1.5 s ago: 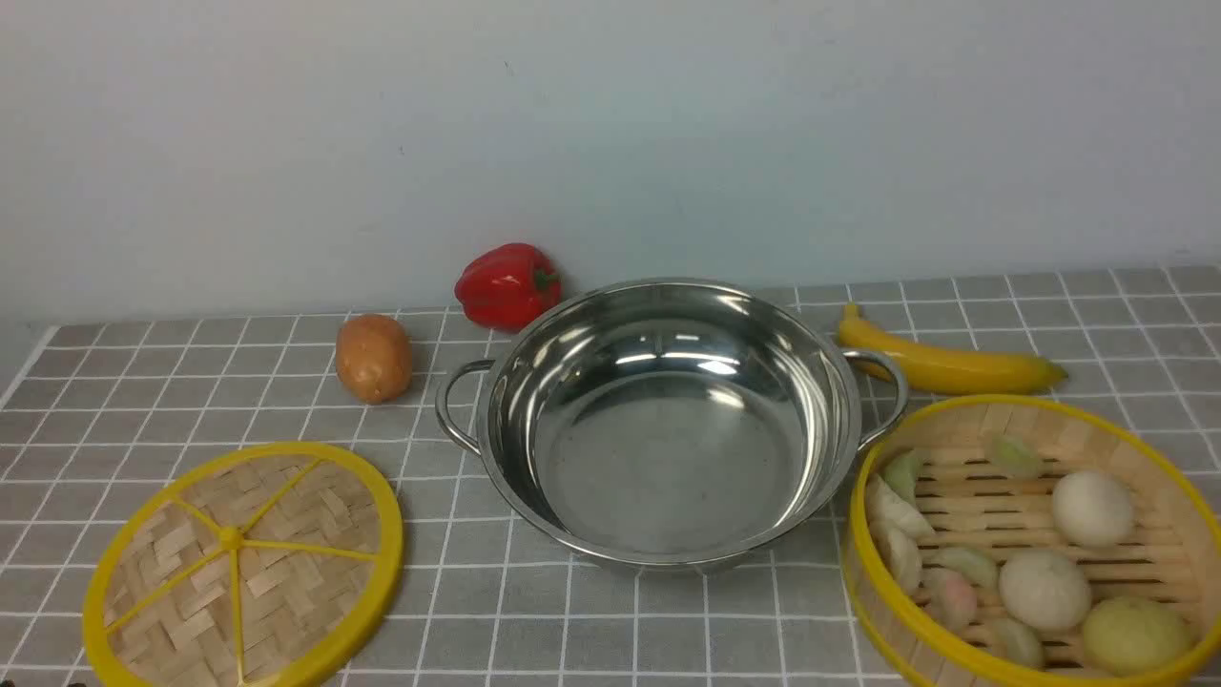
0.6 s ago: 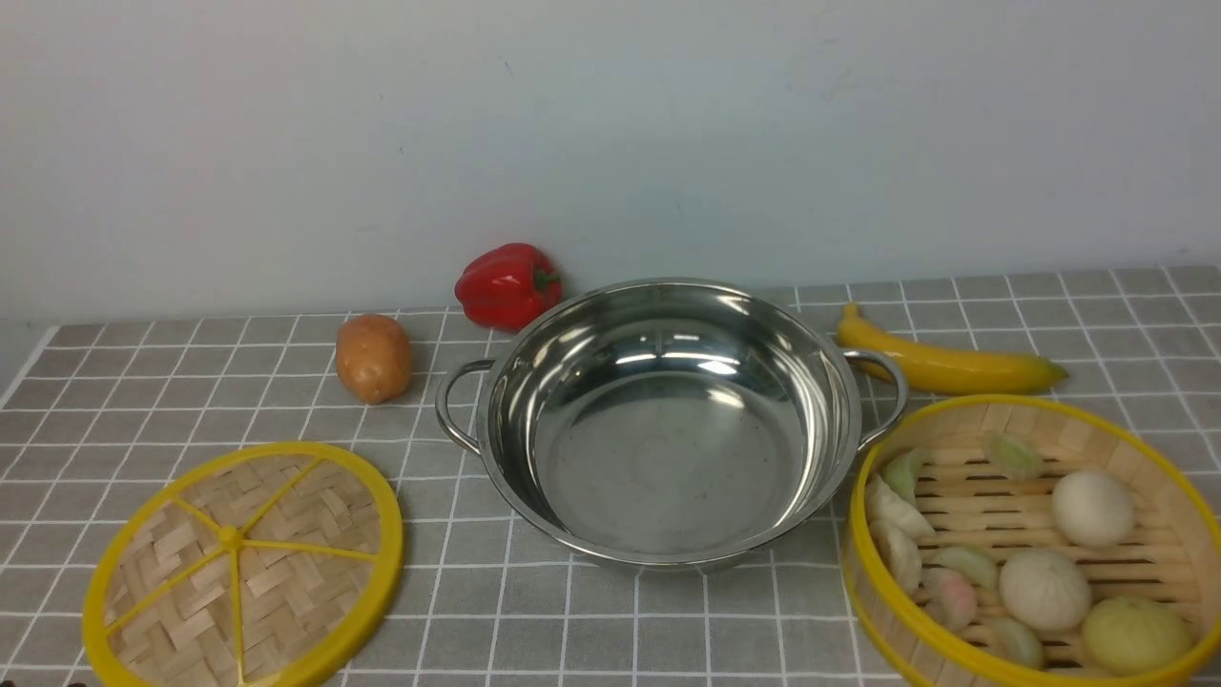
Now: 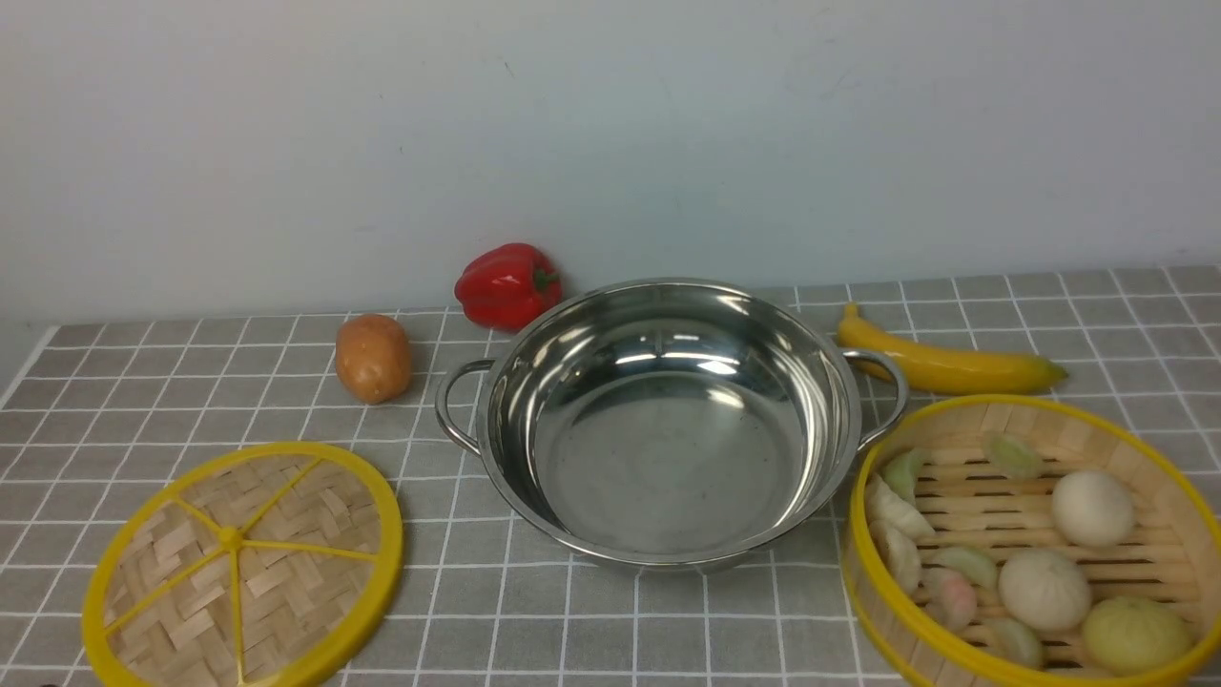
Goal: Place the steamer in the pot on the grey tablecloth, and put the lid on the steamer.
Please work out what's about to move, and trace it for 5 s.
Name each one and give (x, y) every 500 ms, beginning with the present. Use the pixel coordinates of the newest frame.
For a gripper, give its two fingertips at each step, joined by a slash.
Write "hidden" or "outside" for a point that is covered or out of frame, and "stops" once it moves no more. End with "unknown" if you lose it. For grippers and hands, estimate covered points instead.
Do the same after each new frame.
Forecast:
robot's left gripper: outside outside/(42, 630) outside outside outside (21, 514)/(81, 507) (156, 578)/(204, 579) stops
robot's right gripper: outside outside outside outside outside outside outside (1218, 528)/outside (1186, 531)/outside (1193, 567)/(1207, 569) outside

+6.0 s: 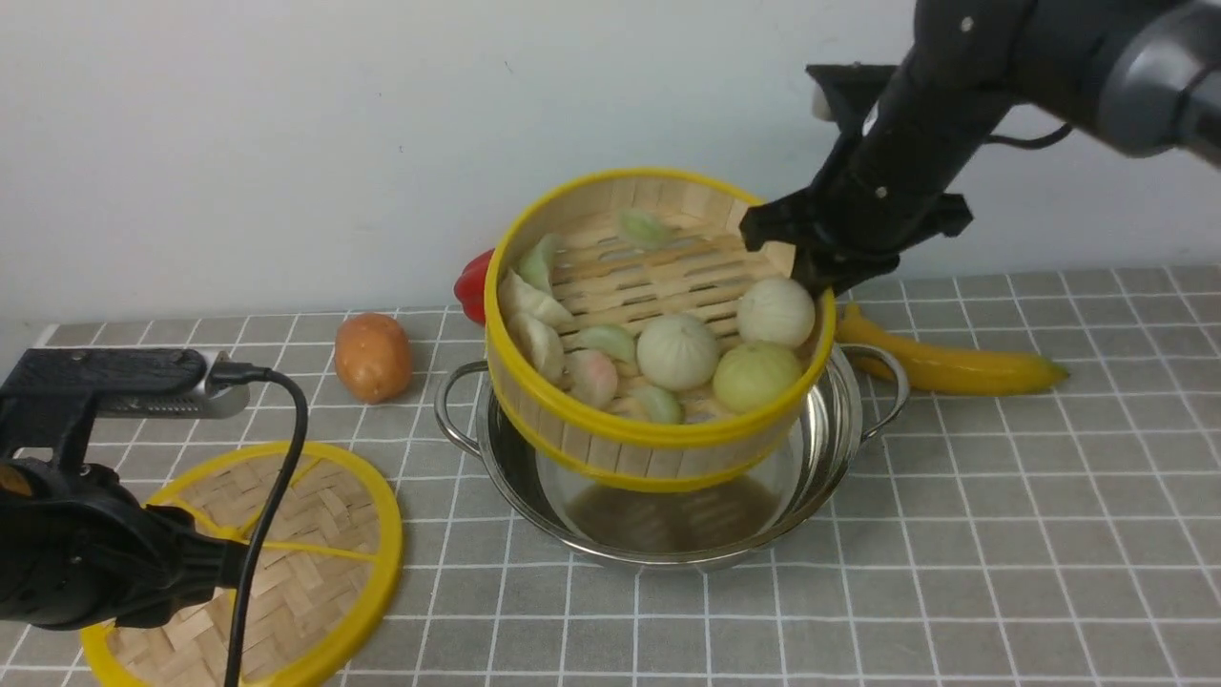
bamboo steamer basket with dumplings: (660, 328) (670, 392) (671, 421) stops
woven bamboo lid with yellow rim: (242, 569) (242, 569) (242, 569) (242, 569) (242, 569) (242, 569) (235, 567) (239, 512) (452, 327) (635, 357) (660, 370)
robot's left gripper: (158, 577)/(205, 578) (158, 578)/(206, 579) (158, 578)/(206, 579) (162, 530)/(209, 532) (172, 507)/(217, 509) (198, 510)/(239, 511) (220, 537)/(259, 539) (178, 473)/(200, 475) (449, 267)/(469, 272) (662, 325)/(679, 333) (658, 326)/(675, 334)
robot's right gripper: (800, 293)/(810, 292) (793, 380)/(803, 379) (783, 388)/(803, 386) (762, 341)/(812, 337) outside outside outside stops

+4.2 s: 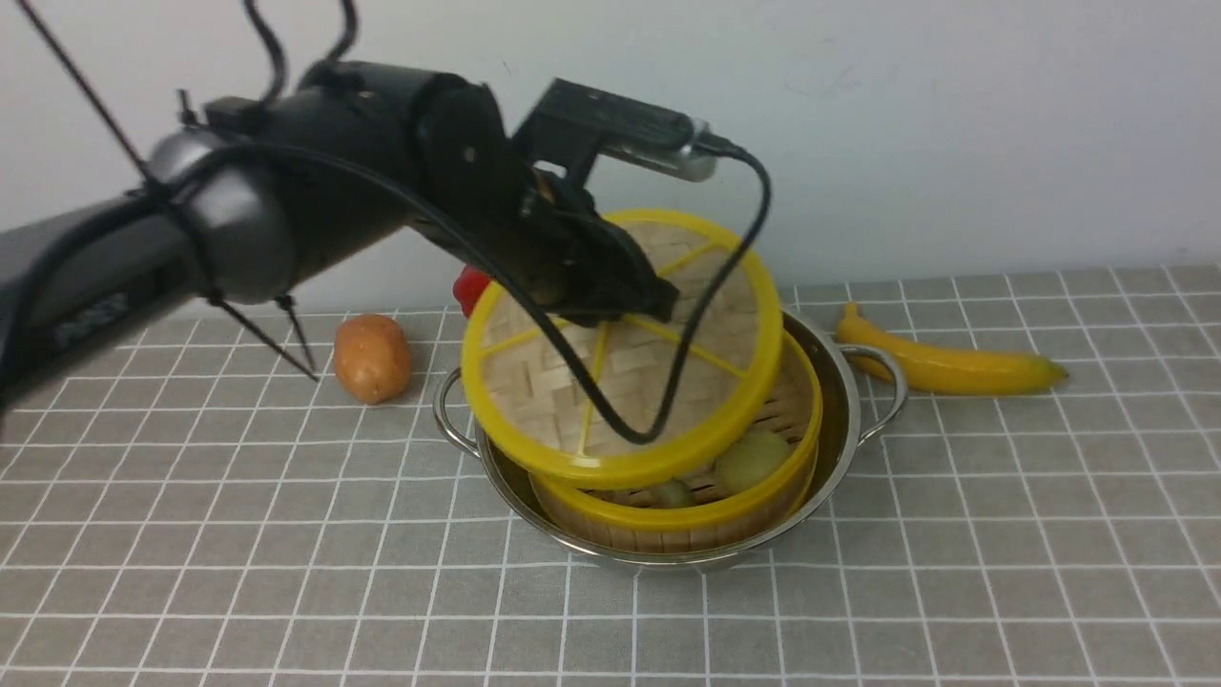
woven bamboo lid with yellow rim: (622, 349) (647, 363) (670, 376) (668, 389) (667, 398) (671, 393) (670, 403) stops
robot's left gripper: (602, 298)/(620, 306) (659, 339)/(676, 347) (658, 328)/(674, 336) (652, 339)/(669, 348) (659, 342)/(676, 350) (668, 340)/(685, 348) (662, 350)/(679, 358) (663, 355)/(680, 363) (597, 284)/(659, 324) (470, 240)/(498, 261) (419, 462)/(419, 462)

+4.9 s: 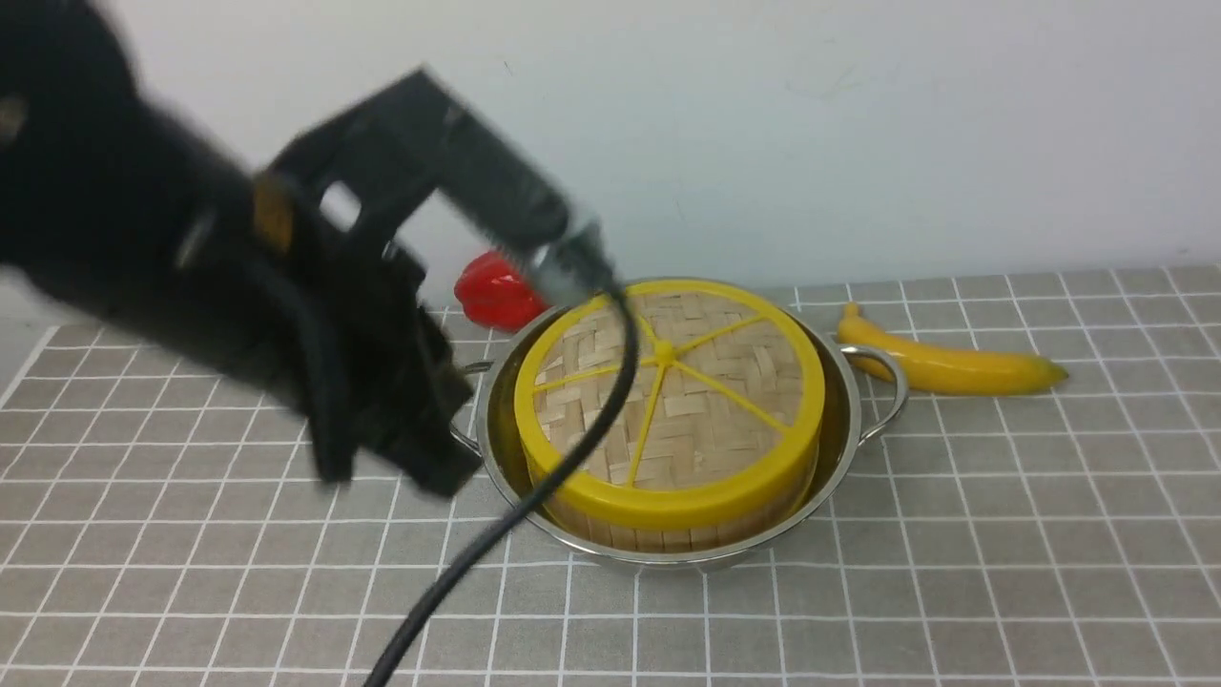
robot's left gripper: (444, 392)/(444, 392) (395, 498)/(395, 498) (372, 479)/(377, 484) (69, 644)/(84, 646) outside outside outside outside stops

